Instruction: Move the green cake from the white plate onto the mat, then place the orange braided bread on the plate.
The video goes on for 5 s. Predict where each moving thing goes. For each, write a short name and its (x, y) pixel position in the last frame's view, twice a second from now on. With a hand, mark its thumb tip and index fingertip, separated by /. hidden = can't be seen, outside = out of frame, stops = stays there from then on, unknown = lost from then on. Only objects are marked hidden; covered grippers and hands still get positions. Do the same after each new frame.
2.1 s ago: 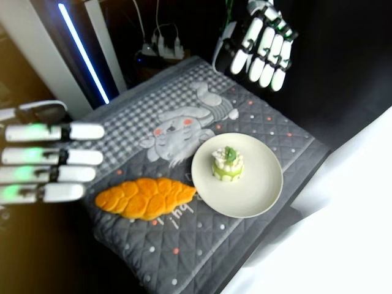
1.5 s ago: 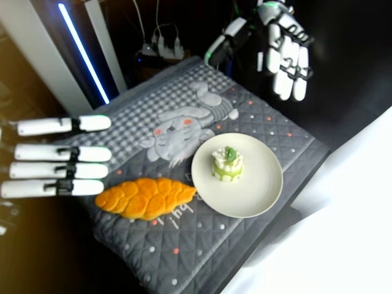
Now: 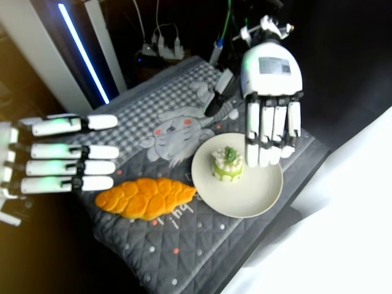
green cake with white cream: (228, 164) (228, 164) (228, 164) (228, 164) (228, 165) (230, 165) (234, 158) (229, 137) (225, 94) (222, 56) (215, 55)
left robot hand: (77, 122)/(116, 121) (79, 115)/(115, 118) (81, 112)/(115, 115) (82, 111)/(115, 114) (83, 111)/(117, 116) (83, 109)/(118, 117) (83, 107)/(118, 116) (83, 107)/(119, 117) (84, 111)/(119, 118) (84, 115)/(120, 119) (84, 117)/(120, 120)
right robot hand: (208, 114)/(252, 165) (207, 124)/(254, 178) (209, 133)/(258, 187) (211, 140)/(257, 193) (211, 147)/(249, 195) (212, 156)/(237, 192) (218, 154)/(232, 175) (215, 131)/(227, 163) (214, 89)/(224, 121) (213, 51)/(220, 80) (208, 51)/(210, 75)

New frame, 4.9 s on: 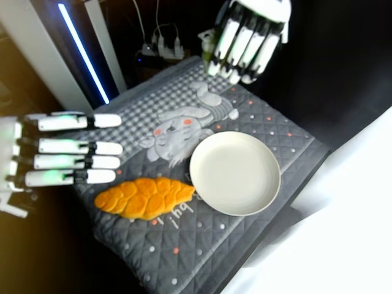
green cake with white cream: (216, 53) (208, 63) (203, 75) (204, 95) (203, 102) stops
left robot hand: (83, 118)/(120, 120) (86, 115)/(121, 119) (86, 113)/(121, 121) (87, 113)/(122, 122) (87, 114)/(123, 123) (86, 116)/(124, 126) (72, 147)/(114, 169) (88, 153)/(130, 175) (150, 130)/(191, 132) (154, 123)/(207, 129) (131, 122)/(196, 131)
right robot hand: (209, 49)/(211, 73) (202, 58)/(204, 83) (196, 72)/(197, 97) (193, 83)/(198, 112) (190, 83)/(201, 119) (194, 77)/(206, 116) (199, 72)/(224, 107) (212, 71)/(245, 98) (223, 61)/(268, 77) (225, 51)/(273, 61) (226, 44)/(275, 51)

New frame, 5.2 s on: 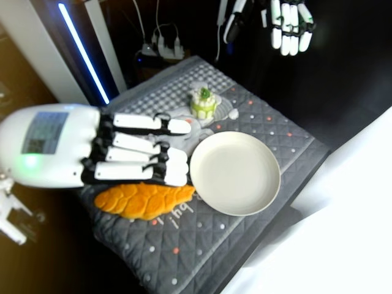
orange braided bread: (145, 198) (145, 198) (145, 198) (145, 198) (146, 198) (147, 198) (149, 199) (150, 198) (146, 189) (138, 173) (160, 148)
left robot hand: (121, 121)/(189, 127) (118, 133)/(183, 147) (116, 151)/(172, 176) (122, 152)/(177, 186) (125, 153)/(178, 187) (124, 162)/(176, 195) (126, 181)/(177, 208) (129, 197)/(175, 218) (128, 189)/(164, 207) (120, 176)/(156, 190) (144, 147)/(180, 160)
right robot hand: (227, 42)/(276, 48) (226, 39)/(273, 45) (224, 41)/(270, 50) (223, 43)/(269, 53) (222, 44)/(266, 55) (220, 45)/(264, 58) (220, 45)/(263, 59) (219, 46)/(262, 60) (217, 46)/(261, 62) (219, 49)/(262, 64) (218, 56)/(258, 73)

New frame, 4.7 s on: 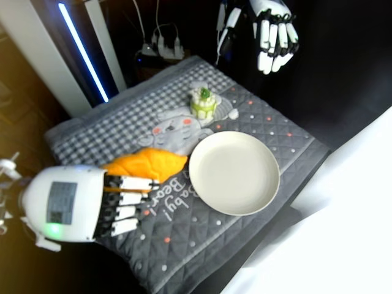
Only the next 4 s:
orange braided bread: (137, 169) (176, 134) (225, 117) (239, 122) (248, 124) (249, 119) (247, 129) (233, 142) (225, 147)
left robot hand: (118, 173)/(156, 186) (162, 130)/(197, 143) (217, 115)/(250, 120) (229, 124)/(270, 133) (233, 128)/(282, 138) (227, 125)/(281, 130) (221, 124)/(282, 131) (218, 128)/(283, 136) (205, 129)/(274, 132)
right robot hand: (220, 55)/(261, 69) (217, 57)/(257, 75) (205, 66)/(236, 89) (200, 72)/(230, 93) (198, 74)/(226, 93) (200, 72)/(228, 90) (199, 70)/(226, 86) (199, 71)/(225, 85) (206, 67)/(233, 79)

